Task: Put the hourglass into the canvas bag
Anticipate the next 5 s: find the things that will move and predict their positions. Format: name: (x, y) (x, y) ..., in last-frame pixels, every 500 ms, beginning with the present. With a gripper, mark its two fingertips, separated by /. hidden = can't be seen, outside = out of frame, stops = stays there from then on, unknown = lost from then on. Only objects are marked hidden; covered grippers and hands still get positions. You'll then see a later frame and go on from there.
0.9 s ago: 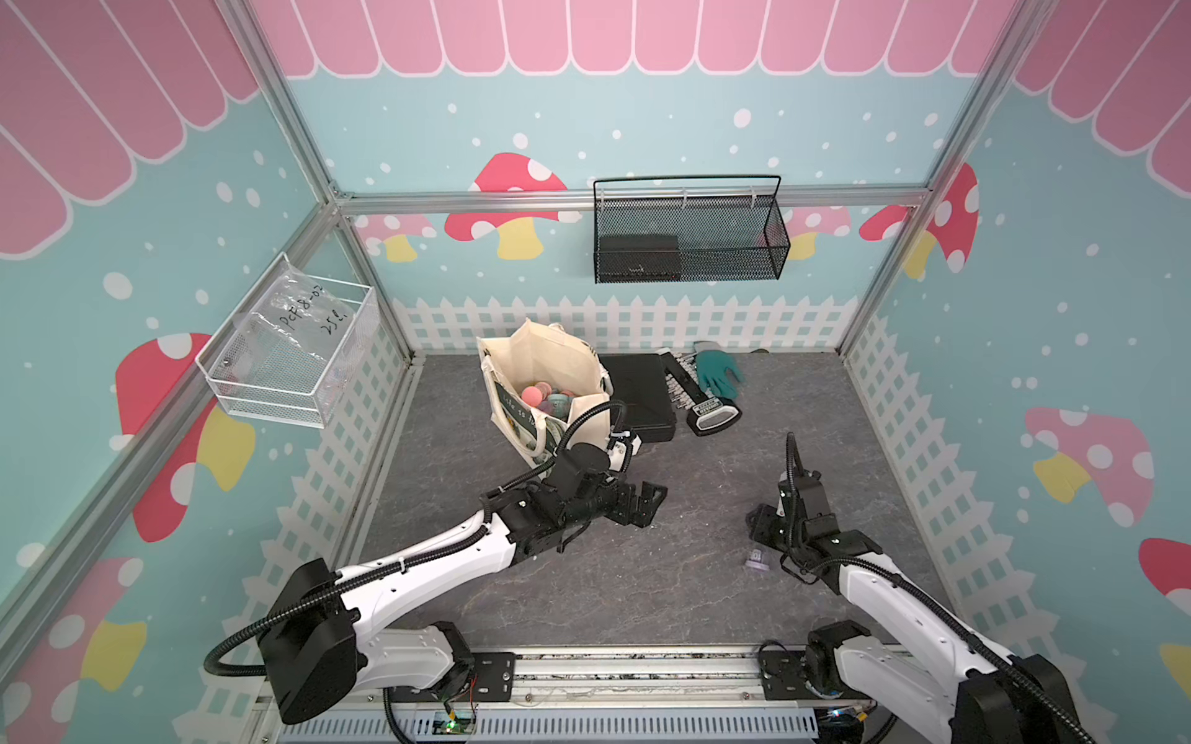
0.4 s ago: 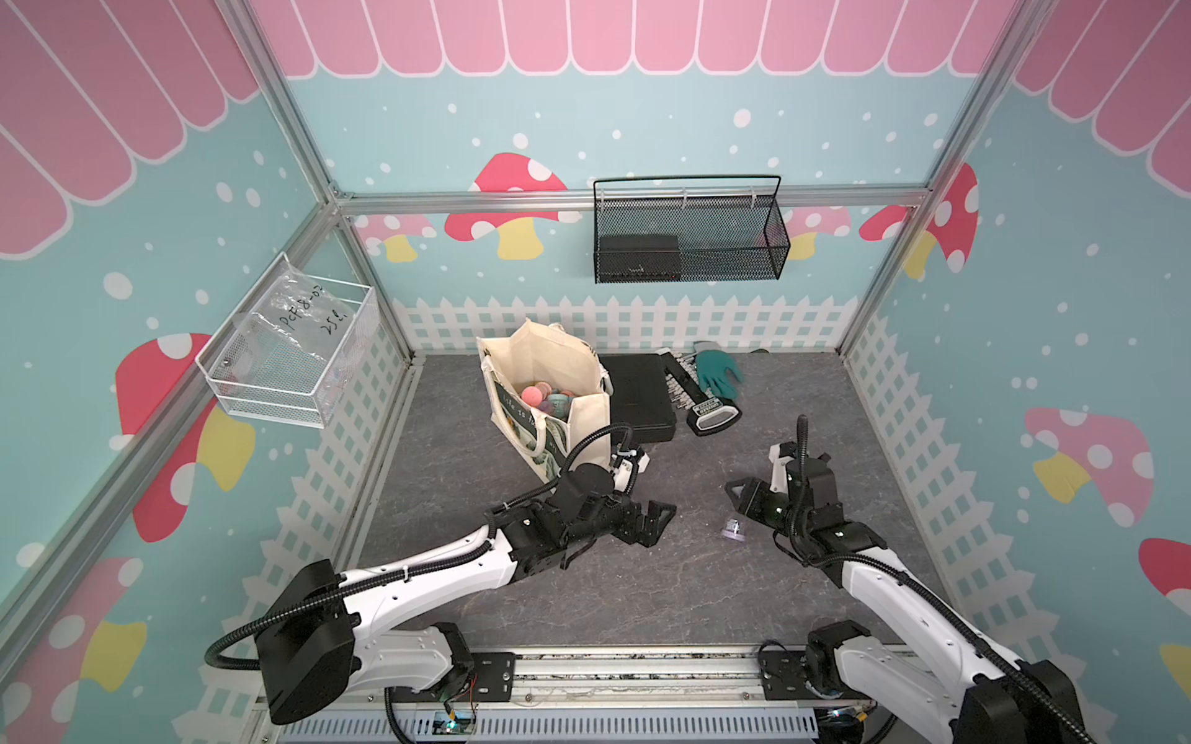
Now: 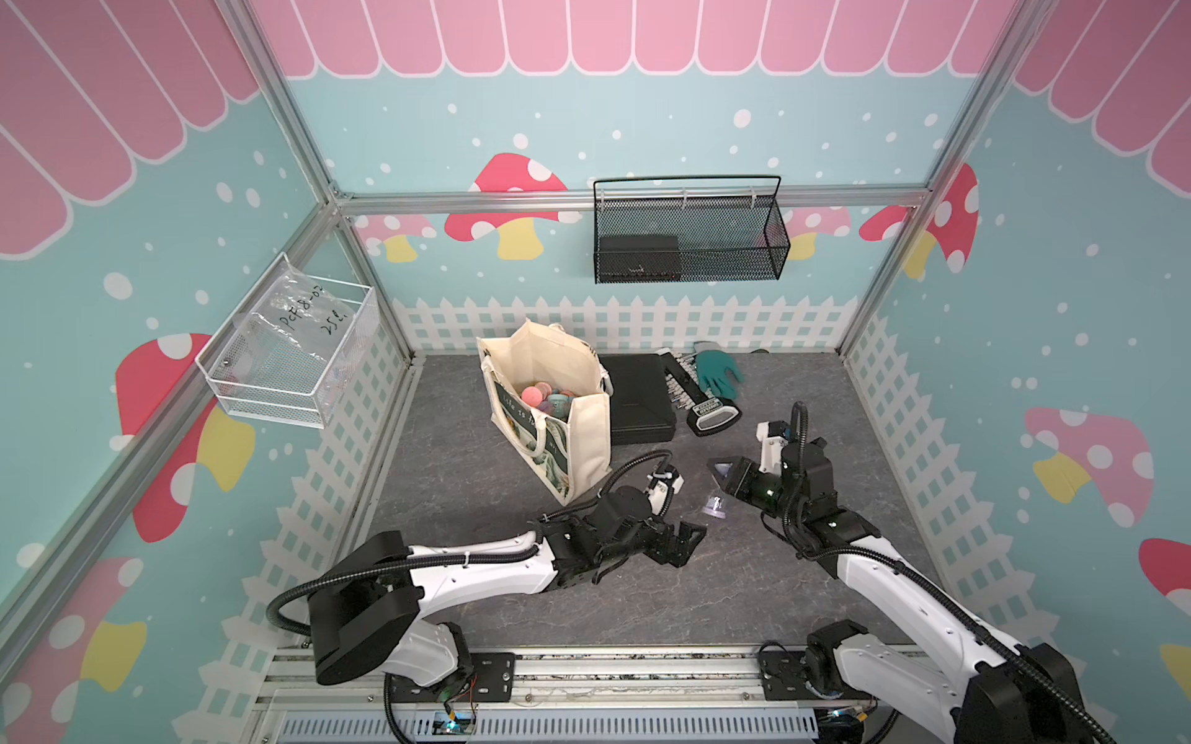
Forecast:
purple hourglass: (718, 491) (710, 482) (708, 478) (696, 468) (652, 435) (607, 394) hidden hidden hidden hidden hidden
robot's left gripper: (668, 510)/(705, 531) (700, 498)/(726, 509) (702, 495)/(718, 501) (694, 493)/(711, 499) (654, 470)/(672, 477) (598, 423)/(619, 429) (558, 378)/(579, 381) (550, 364)/(569, 365) (538, 389)/(555, 390) (537, 391)/(557, 392) (528, 373)/(564, 373)
robot's right gripper: (710, 462)/(724, 469) (700, 453)/(712, 459) (696, 449)/(708, 456) (692, 445)/(712, 455) (693, 431)/(722, 432) (685, 435)/(712, 407) (660, 444)/(681, 405) (649, 446)/(671, 404) (647, 442)/(670, 402) (647, 437)/(673, 401) (662, 407)/(701, 383)

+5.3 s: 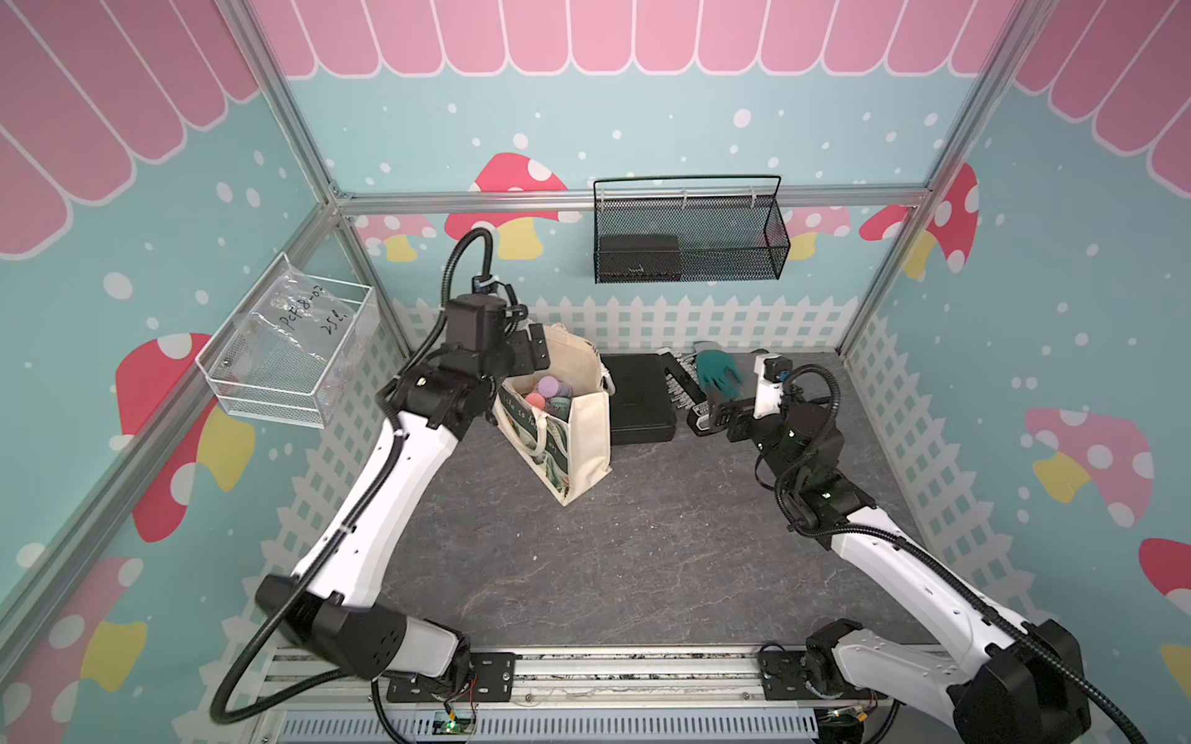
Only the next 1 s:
robot's left gripper: (485, 341)/(539, 335) (431, 458)/(481, 441) (440, 461)/(485, 449)
robot's right gripper: (709, 385)/(760, 376) (783, 441)/(836, 451) (780, 446)/(830, 451)

